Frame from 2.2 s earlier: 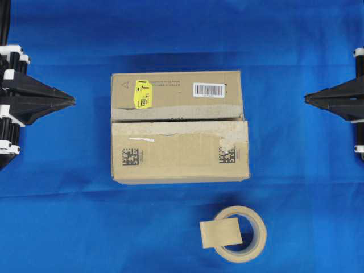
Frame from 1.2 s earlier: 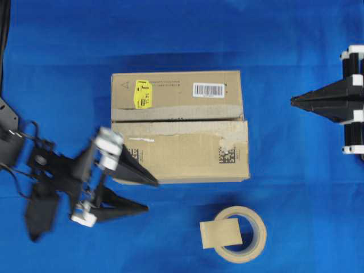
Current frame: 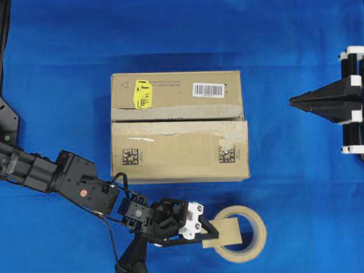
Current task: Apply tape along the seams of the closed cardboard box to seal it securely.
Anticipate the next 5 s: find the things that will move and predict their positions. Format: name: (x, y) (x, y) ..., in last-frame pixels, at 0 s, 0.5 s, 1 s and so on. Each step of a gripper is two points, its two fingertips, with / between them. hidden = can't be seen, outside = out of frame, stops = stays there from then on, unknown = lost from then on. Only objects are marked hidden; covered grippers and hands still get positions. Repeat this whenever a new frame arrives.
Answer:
piece of tan tape: (221, 233) (219, 223) (216, 211) (214, 198) (202, 131) (195, 127) (189, 122) (183, 118) stops
robot's left gripper: (219, 240)/(201, 244) (207, 240)/(206, 241) (207, 240)/(206, 240) (205, 208)/(204, 208) (193, 139)/(192, 140) (179, 122)/(177, 123) (169, 124)/(168, 125) (169, 127)/(167, 128) stops
robot's right gripper: (295, 108)/(294, 94) (295, 109)/(294, 95) (295, 109)/(294, 95) (294, 111)/(293, 97) (294, 111)/(293, 97) (294, 111)/(293, 97) (289, 112)/(288, 99) (276, 111)/(275, 98) (227, 123)/(228, 88) (188, 124)/(190, 95) (188, 129)/(190, 101)

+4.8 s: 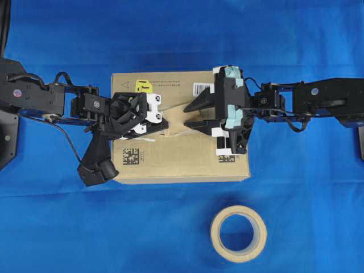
robot's left gripper: (167, 127)/(165, 128) (167, 124)/(165, 124) (180, 118)/(160, 127) (178, 117)/(158, 127) (173, 117)/(151, 127) (172, 106)/(155, 124) (175, 90)/(170, 118) (178, 108)/(178, 110) (175, 116)/(175, 118) (163, 119)/(163, 121) (176, 113)/(176, 115)
robot's right gripper: (186, 130)/(188, 102) (191, 129)/(193, 102) (191, 129)/(193, 102) (192, 129)/(195, 102) (194, 129)/(196, 102) (194, 131)/(196, 104) (195, 131)/(196, 102) (188, 102)/(190, 91) (178, 113)/(180, 103) (192, 121)/(194, 111) (194, 117)/(196, 107)

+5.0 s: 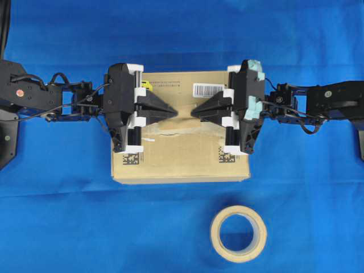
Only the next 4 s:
robot's left gripper: (176, 113)/(176, 115) (180, 124)/(180, 126) (170, 130)/(170, 132) (158, 131)/(158, 133) (151, 130)/(151, 132) (128, 118)/(127, 120) (76, 119)/(76, 121) (59, 124)/(59, 127) (59, 125)/(59, 127)
robot's right gripper: (194, 117)/(196, 107) (179, 115)/(181, 105) (177, 129)/(178, 119) (196, 134)/(198, 125) (205, 133)/(207, 123) (235, 122)/(235, 110) (290, 130)/(288, 118) (299, 135)/(298, 124) (298, 135)/(297, 124)

